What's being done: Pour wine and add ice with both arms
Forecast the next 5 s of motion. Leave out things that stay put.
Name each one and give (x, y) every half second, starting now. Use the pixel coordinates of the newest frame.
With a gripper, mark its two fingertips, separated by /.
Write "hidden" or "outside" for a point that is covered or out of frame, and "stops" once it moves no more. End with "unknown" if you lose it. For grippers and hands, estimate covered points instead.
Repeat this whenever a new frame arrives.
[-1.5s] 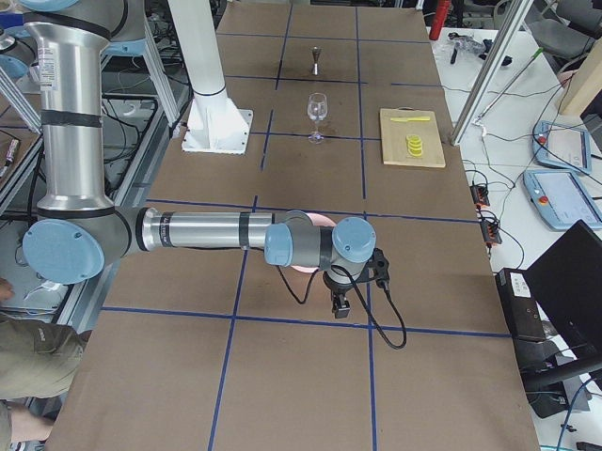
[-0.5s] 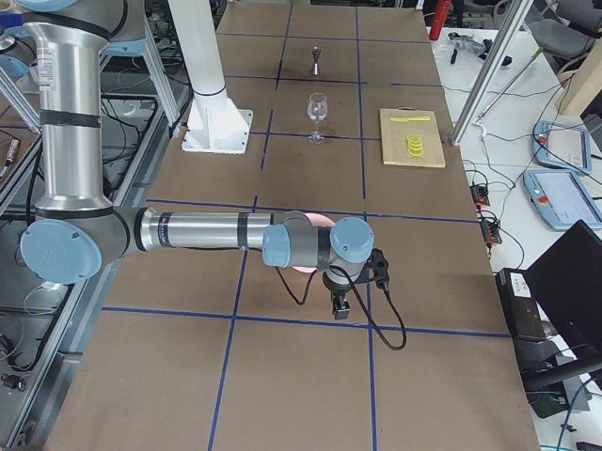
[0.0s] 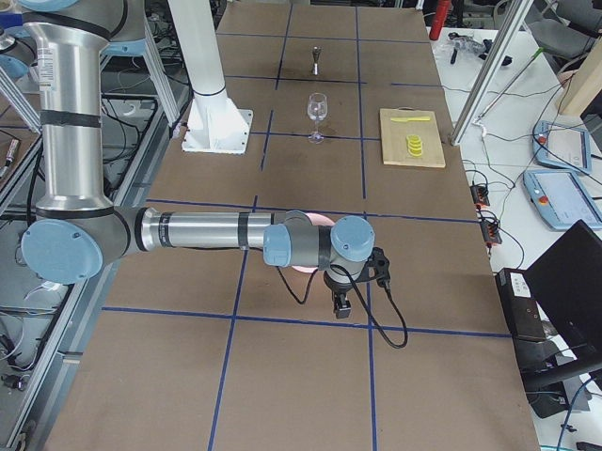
robot's left gripper: outside/(329, 1) outside/(331, 0) outside/(334, 0) (337, 1)/(335, 6) (334, 14)/(333, 19) (320, 35)/(319, 42) (300, 45)/(300, 54) (293, 54)/(295, 63) (298, 60)/(301, 68) (309, 59)/(312, 67) (313, 63)/(315, 70)
robot's right gripper: (331, 277)/(337, 309) (334, 271)/(344, 302) (337, 262)/(345, 293) (337, 255)/(344, 285) (336, 249)/(342, 278) stops

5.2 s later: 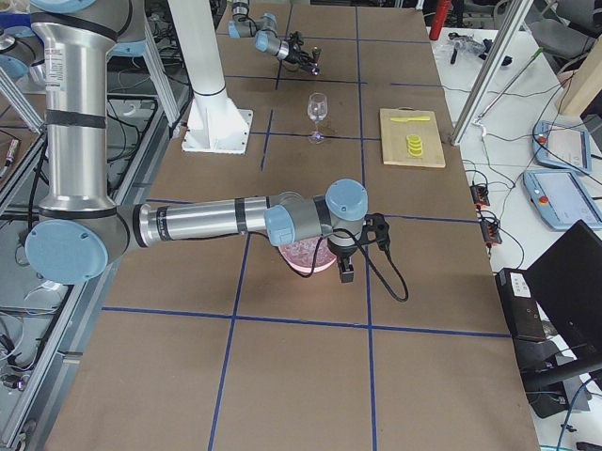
steel jigger: (316, 61) (316, 61) (316, 61) (316, 61) (317, 58) (321, 54) (327, 52) (327, 55) (325, 61) (321, 68) (319, 73)
robot's left gripper: (313, 64)/(316, 72) (314, 64)/(317, 72) (318, 60)/(320, 67) (319, 61)/(321, 67) (320, 61)/(321, 64) (323, 58)/(324, 60) (331, 55)/(331, 57) (334, 55)/(333, 58) (332, 67)/(330, 70) (326, 79)/(324, 83) (326, 82)/(324, 86)

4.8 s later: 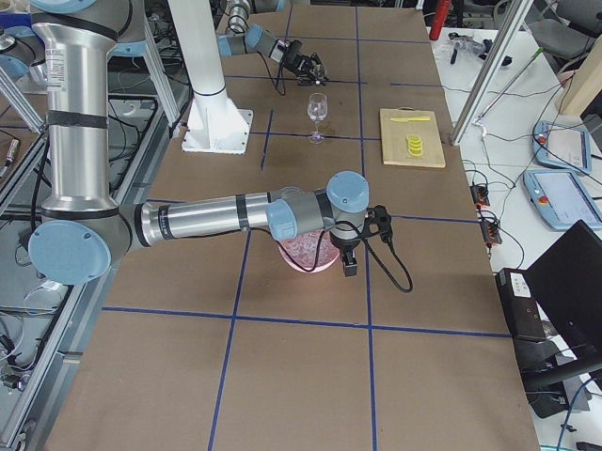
steel jigger: (319, 71) (319, 75) (319, 78) (319, 80) (321, 79) (322, 78) (324, 72) (326, 60) (325, 51) stops
robot's left gripper: (326, 81)/(324, 85) (326, 82)/(324, 86) (327, 83)/(324, 87) (328, 83)/(326, 87) (329, 83)/(327, 86) (329, 83)/(327, 86) (334, 71)/(332, 76) (333, 63)/(332, 68) (330, 56)/(329, 59) (327, 50)/(326, 53) (324, 50)/(323, 52)
robot's right gripper: (340, 240)/(347, 270) (340, 241)/(347, 270) (340, 241)/(346, 271) (340, 242)/(346, 271) (340, 241)/(346, 270) (340, 241)/(347, 270) (341, 239)/(347, 269) (342, 238)/(348, 267) (340, 230)/(345, 258) (339, 216)/(341, 243) (339, 211)/(340, 238)

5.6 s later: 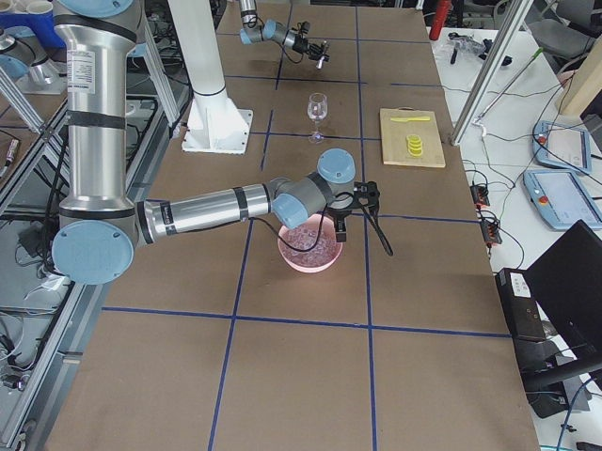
robot's left gripper: (326, 60)/(325, 61) (327, 57)/(327, 59) (327, 58)/(327, 60) (326, 60)/(326, 62) (325, 61)/(324, 64) (324, 61)/(323, 66) (320, 59)/(316, 68) (312, 56)/(306, 65) (309, 47)/(300, 56) (315, 28)/(305, 37) (318, 23)/(307, 33)
robot's right gripper: (338, 210)/(340, 237) (338, 210)/(340, 237) (338, 210)/(340, 237) (338, 210)/(340, 237) (338, 210)/(340, 237) (338, 209)/(340, 236) (336, 208)/(338, 235) (335, 210)/(337, 237) (330, 212)/(330, 238) (317, 221)/(315, 245) (311, 229)/(305, 251)

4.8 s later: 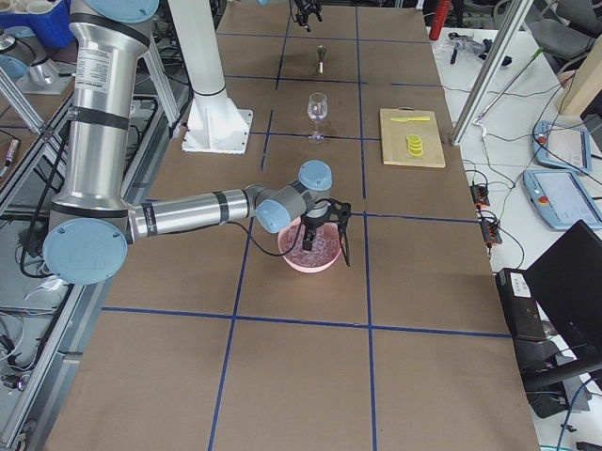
clear ice cube: (302, 253) (302, 253) (306, 245) (314, 207) (322, 163) (324, 126) (316, 105) (313, 97) (315, 107) (317, 114) (317, 114)
robot's left gripper: (317, 24)/(306, 34) (318, 23)/(308, 33) (320, 18)/(310, 28) (330, 1)/(322, 12) outside/(329, 4) outside/(328, 1) outside outside outside outside outside
robot's right gripper: (314, 225)/(309, 247) (309, 234)/(303, 253) (308, 240)/(306, 245) (323, 205)/(322, 212) (338, 159)/(336, 166) (323, 119)/(321, 124) (306, 93)/(304, 97) (311, 89)/(308, 94) (316, 89)/(310, 101) (328, 100)/(319, 119) (341, 163)/(339, 185)

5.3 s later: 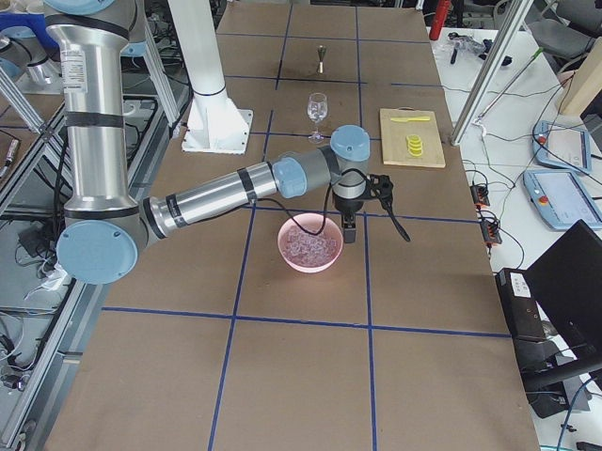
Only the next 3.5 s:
robot's right gripper: (345, 209)/(347, 235) (337, 271)/(344, 302) (340, 285)/(346, 318) (341, 285)/(347, 319) (341, 285)/(347, 319) (332, 287)/(337, 321) (327, 290)/(331, 324) (331, 288)/(336, 321)

